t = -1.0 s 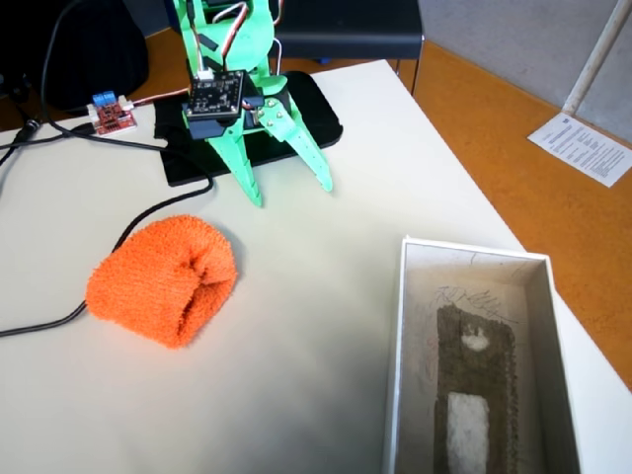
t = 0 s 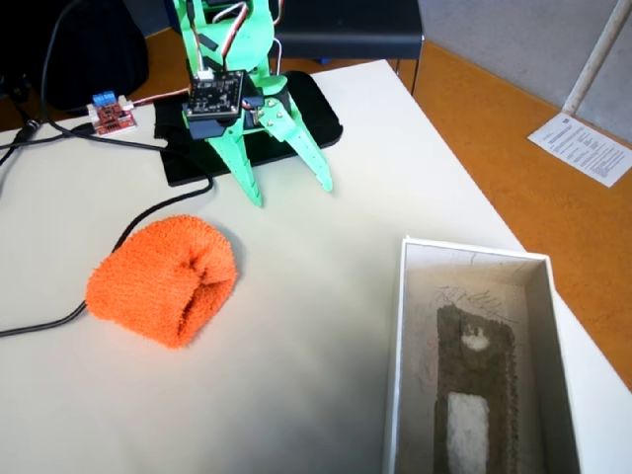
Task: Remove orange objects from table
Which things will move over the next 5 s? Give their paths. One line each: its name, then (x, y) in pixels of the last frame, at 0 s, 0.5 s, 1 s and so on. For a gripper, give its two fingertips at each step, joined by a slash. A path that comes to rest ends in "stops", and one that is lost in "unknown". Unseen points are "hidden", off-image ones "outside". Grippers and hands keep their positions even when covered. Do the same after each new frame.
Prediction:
fuzzy orange sock: (163, 280) (163, 280) (163, 280) (163, 280) (163, 280) (163, 280) (163, 281) (157, 281) (171, 268) (321, 235) (553, 341)
green robot gripper: (260, 205)/(329, 190) (261, 205)/(331, 188) (263, 205)/(332, 186) (223, 219)/(297, 212) (172, 237)/(252, 245) (121, 255)/(206, 277) (120, 254)/(213, 277) (126, 270)/(200, 292) (149, 262)/(192, 272) (272, 227)/(334, 212) (504, 361)/(546, 331)

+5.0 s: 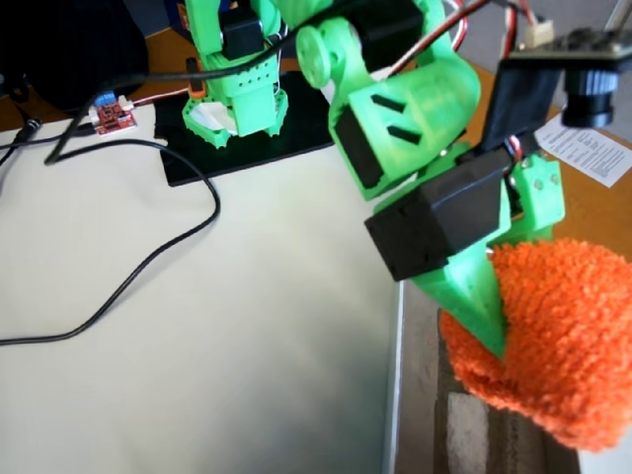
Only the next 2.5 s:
fuzzy orange sock: (553, 341) (533, 383) (513, 395) (512, 402) (507, 398) (507, 398)
green robot gripper: (504, 361)/(546, 331) (477, 407)/(523, 375) (533, 419)/(591, 284) (579, 413)/(630, 217) (547, 397)/(619, 223) (451, 436)/(598, 279)

